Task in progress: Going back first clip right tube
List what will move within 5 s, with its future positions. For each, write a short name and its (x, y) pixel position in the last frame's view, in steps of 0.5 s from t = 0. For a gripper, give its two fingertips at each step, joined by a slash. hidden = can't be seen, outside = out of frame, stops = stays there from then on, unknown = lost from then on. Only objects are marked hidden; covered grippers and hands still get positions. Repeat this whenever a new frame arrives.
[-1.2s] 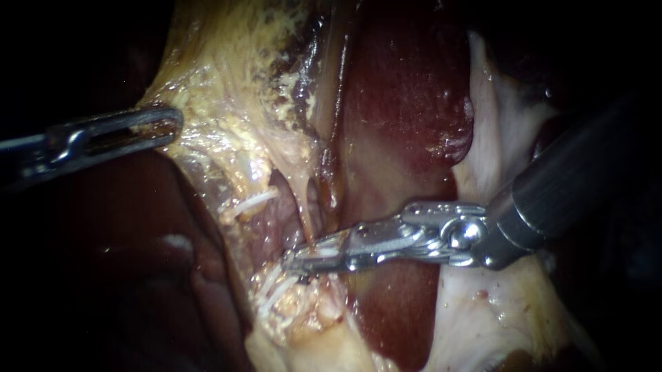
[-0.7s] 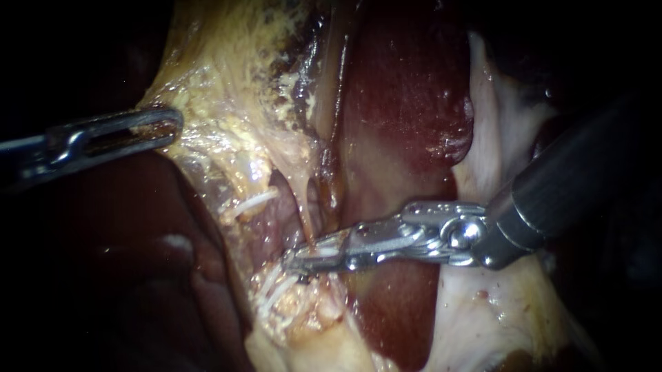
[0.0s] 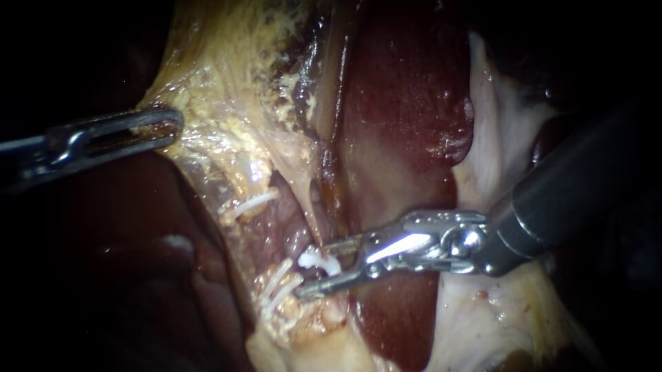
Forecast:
white surgical clip: (320, 260) (326, 259) (336, 259) (314, 260) (312, 261) (313, 260) (314, 260) (314, 261) (314, 261) (324, 262) (336, 264)
yellowish gallbladder with ducts: (251, 117) (251, 117) (252, 117) (252, 118) (252, 119) (252, 119) (252, 119) (252, 120) (252, 120) (270, 121) (298, 123)
left gripper: (180, 115)/(181, 127) (180, 116)/(181, 128) (180, 116)/(181, 128) (182, 117)/(183, 129) (183, 118)/(184, 131) (182, 119)/(184, 131) (181, 119)/(182, 132) (182, 119)/(183, 133) (183, 120)/(184, 133) (213, 128)/(213, 142) (270, 128)/(269, 143)
right gripper: (303, 253)/(296, 295) (313, 246)/(314, 286) (322, 245)/(325, 288) (305, 244)/(301, 292) (293, 243)/(283, 291) (316, 232)/(307, 282) (354, 201)/(352, 261) (375, 182)/(377, 248) (388, 175)/(391, 244) (396, 168)/(399, 239) (400, 169)/(403, 239)

